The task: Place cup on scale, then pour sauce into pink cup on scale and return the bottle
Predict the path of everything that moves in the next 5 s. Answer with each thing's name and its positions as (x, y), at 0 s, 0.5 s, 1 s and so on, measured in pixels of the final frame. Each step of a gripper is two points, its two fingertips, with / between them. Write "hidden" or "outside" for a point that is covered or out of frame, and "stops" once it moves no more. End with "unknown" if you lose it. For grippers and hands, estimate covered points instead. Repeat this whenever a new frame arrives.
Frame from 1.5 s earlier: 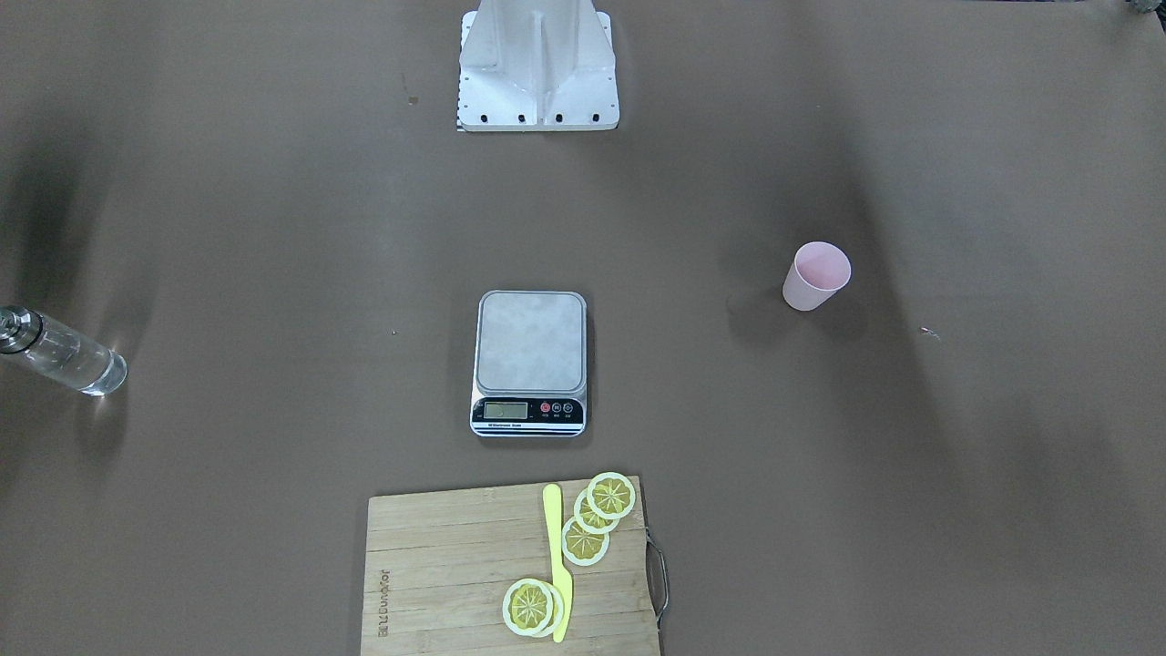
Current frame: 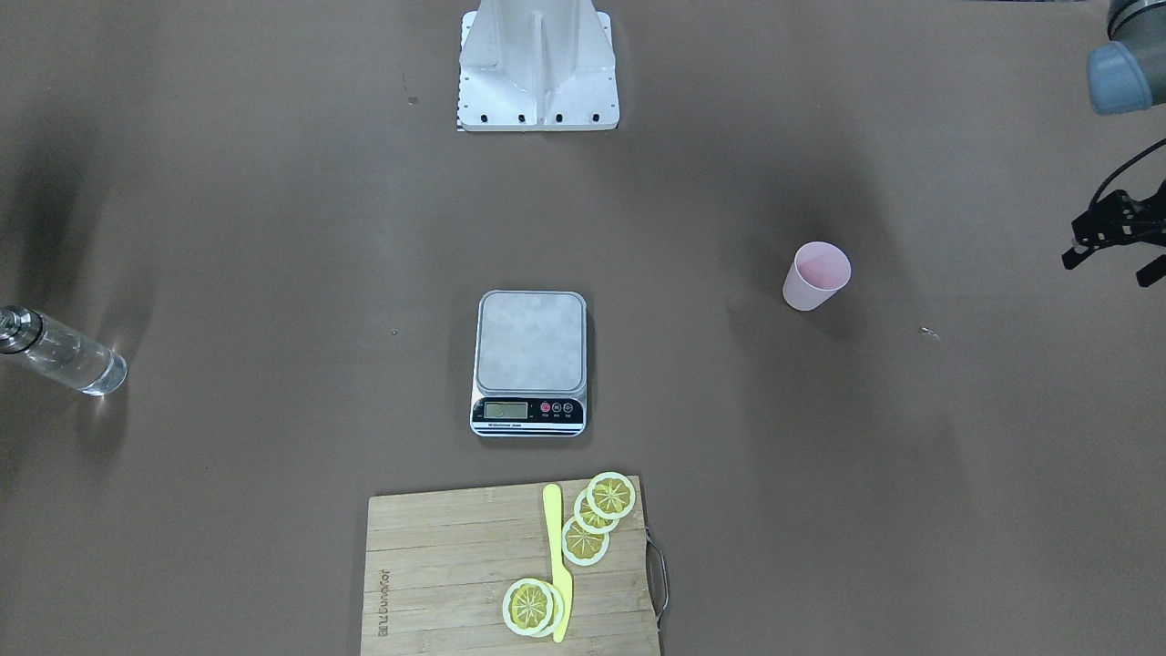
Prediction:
pink plastic cup: (816, 275) (816, 275) (816, 275) (816, 275) (816, 275) (816, 275) (814, 275) (812, 275) (783, 276) (740, 278) (668, 283)
robot's left gripper: (1107, 276)/(1039, 260) (986, 261)/(922, 250) (901, 255)/(840, 248) (886, 253)/(833, 249) (875, 258)/(827, 256) (865, 267)/(823, 265) (856, 274)/(821, 273) (841, 275)/(832, 274) (814, 277)/(813, 277) (730, 270)/(728, 270) (631, 263)/(629, 263)

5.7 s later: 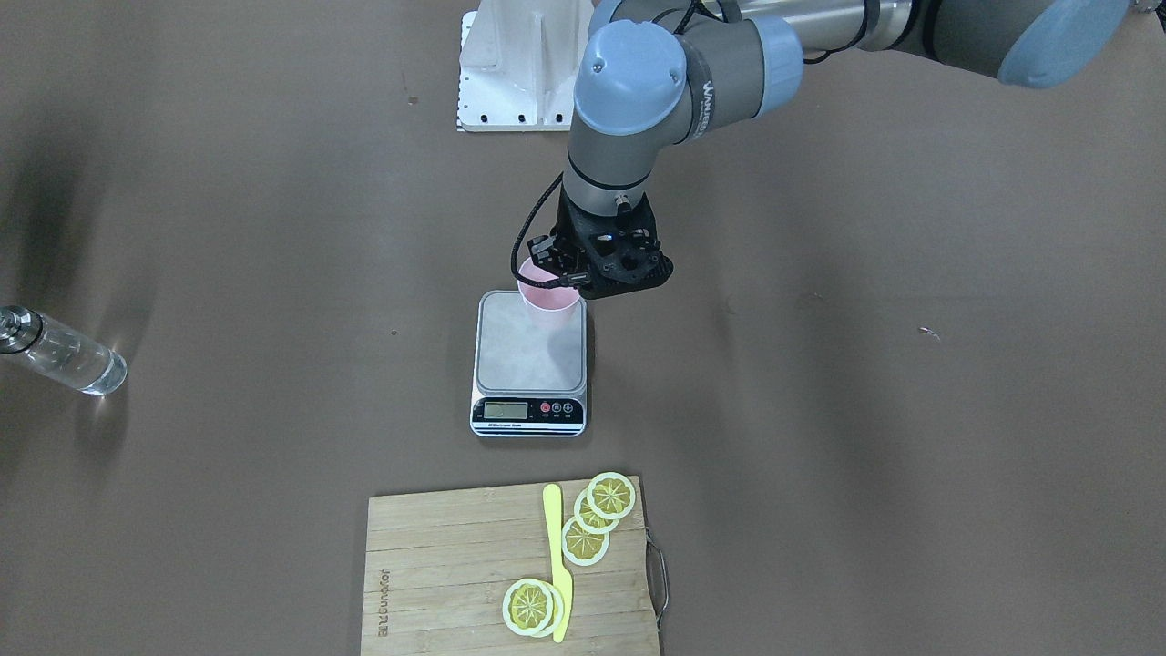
pink plastic cup: (548, 292) (535, 293) (522, 295) (508, 297) stops
robot's left gripper: (581, 282)/(579, 283) (564, 290)/(562, 291) (552, 286)/(550, 286) (541, 287)/(539, 288) (543, 290)/(541, 290) (549, 289)/(536, 291) (595, 283)/(529, 287) (709, 283)/(635, 280) (852, 294)/(775, 281) (919, 292)/(841, 273) (929, 288)/(852, 269)

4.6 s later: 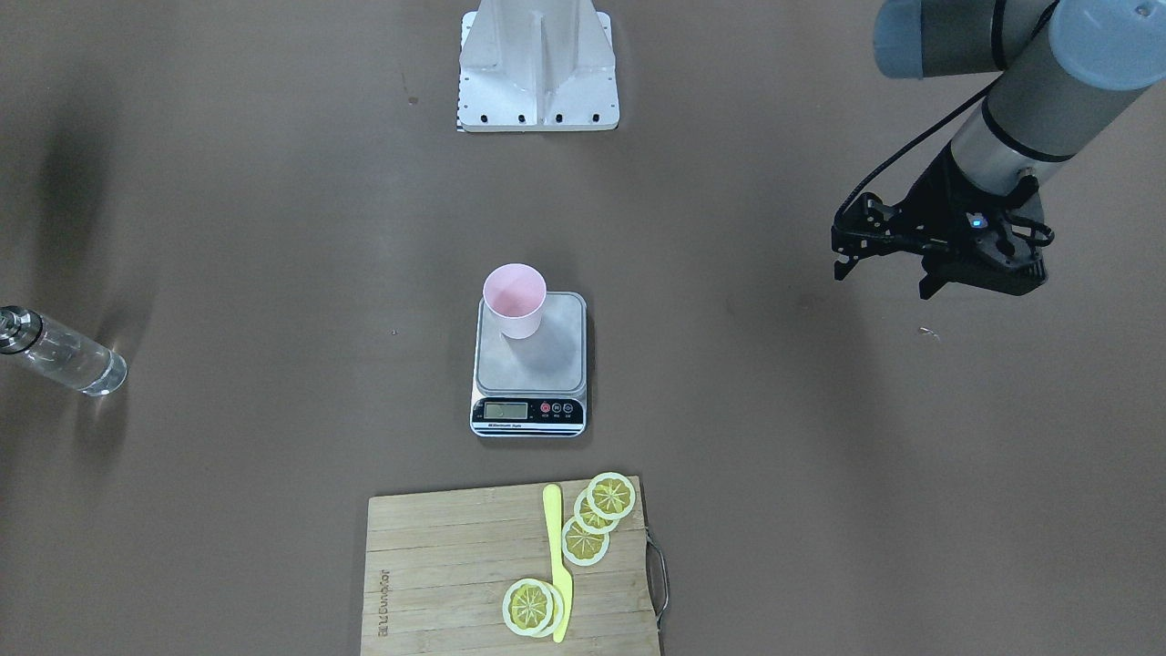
robot's left gripper: (923, 290)/(846, 272) (932, 288)/(856, 269) (972, 291)/(896, 269) (999, 294)/(923, 271) (1010, 295)/(933, 272) stops
robot's right gripper: outside outside outside (5, 230)/outside (26, 252)/outside (48, 269)/outside (60, 283)/outside (61, 298)/outside (77, 301)/(1, 316) stops

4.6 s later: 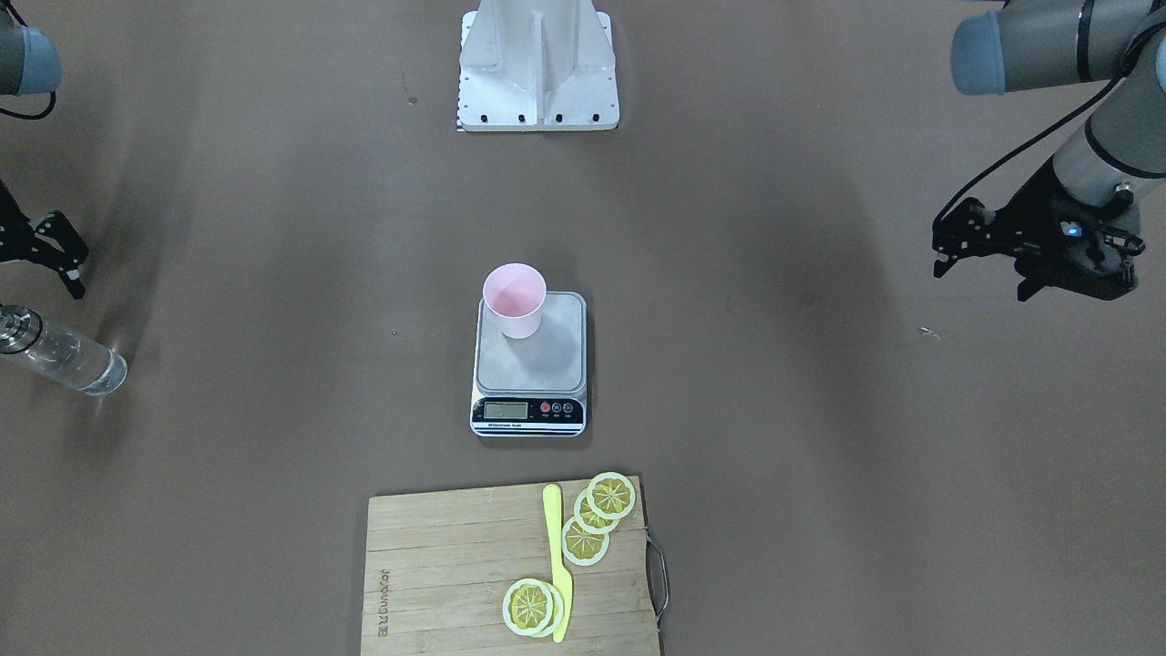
robot's right gripper: (78, 296)/(1, 311) (80, 300)/(2, 315) (85, 305)/(6, 318) (95, 312)/(19, 324) (95, 319)/(19, 330) (95, 331)/(18, 342) (94, 347)/(18, 356) (101, 348)/(26, 356) (114, 347)/(39, 356) (106, 349)/(31, 359) (104, 351)/(30, 363)

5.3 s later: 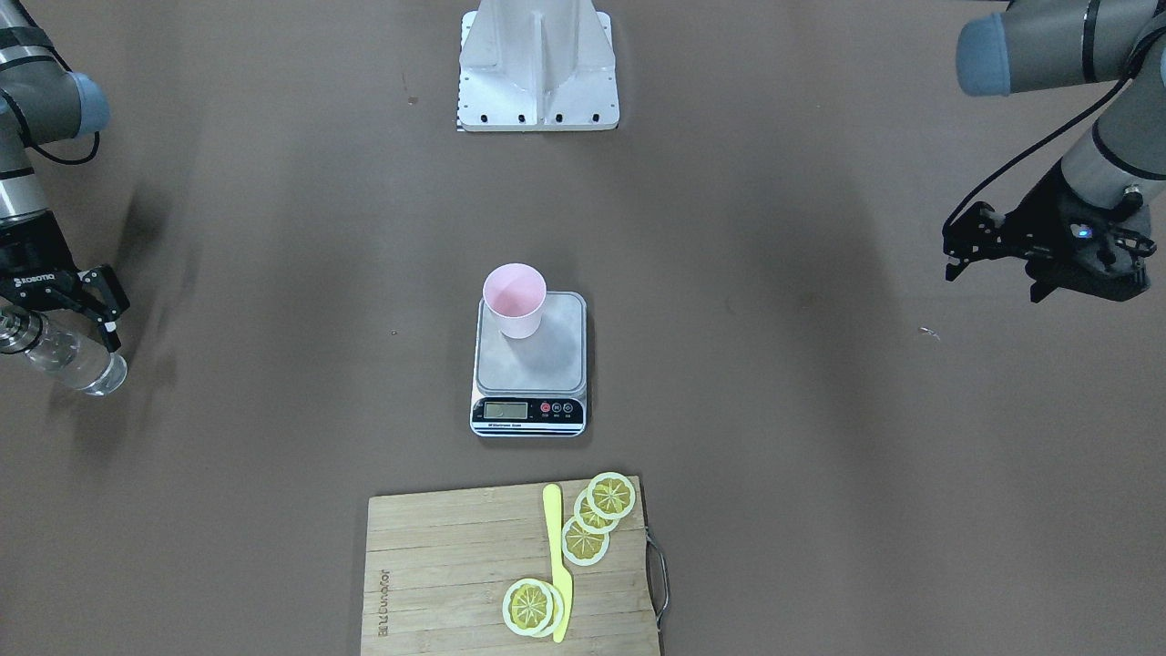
robot's right gripper: (117, 348)/(45, 361) (106, 329)/(36, 346) (95, 327)/(28, 343) (108, 335)/(41, 352) (122, 343)/(56, 361) (116, 345)/(51, 362) (96, 348)/(31, 365) (91, 361)/(26, 376) (93, 368)/(31, 382) (93, 374)/(39, 387) (85, 376)/(30, 389)

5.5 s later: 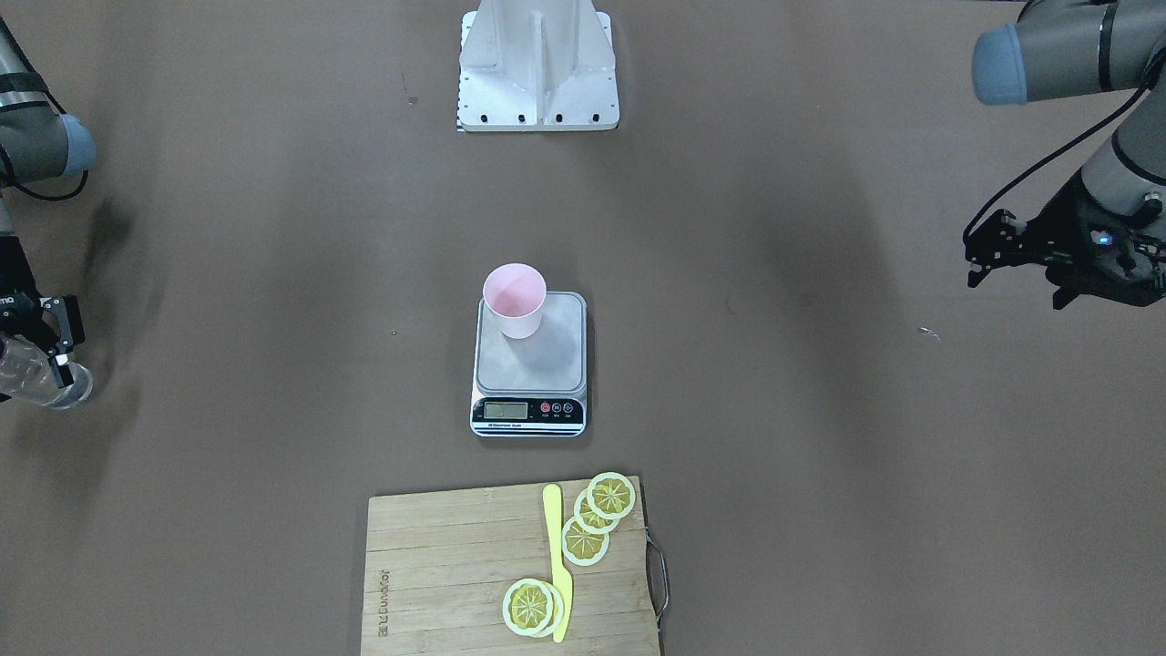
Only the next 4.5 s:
clear glass bottle with metal cap: (24, 368) (17, 361) (10, 355) (33, 344) (78, 331) (131, 315) (194, 295) (258, 275) (297, 259) (323, 246)
robot's left gripper: (1051, 304)/(973, 283) (1051, 304)/(972, 283) (1053, 304)/(973, 283) (1055, 303)/(976, 283) (1056, 303)/(976, 282) (1059, 301)/(980, 281) (1060, 300)/(982, 280) (1074, 299)/(995, 279) (1090, 295)/(1010, 277) (1097, 291)/(1017, 274)
robot's right gripper: (61, 386)/(5, 399) (58, 392)/outside (48, 381)/outside (49, 365)/outside (104, 352)/(28, 359) (195, 340)/(125, 345) (270, 323)/(203, 327) (307, 306)/(243, 307) (323, 290)/(261, 289) (344, 280)/(284, 278)

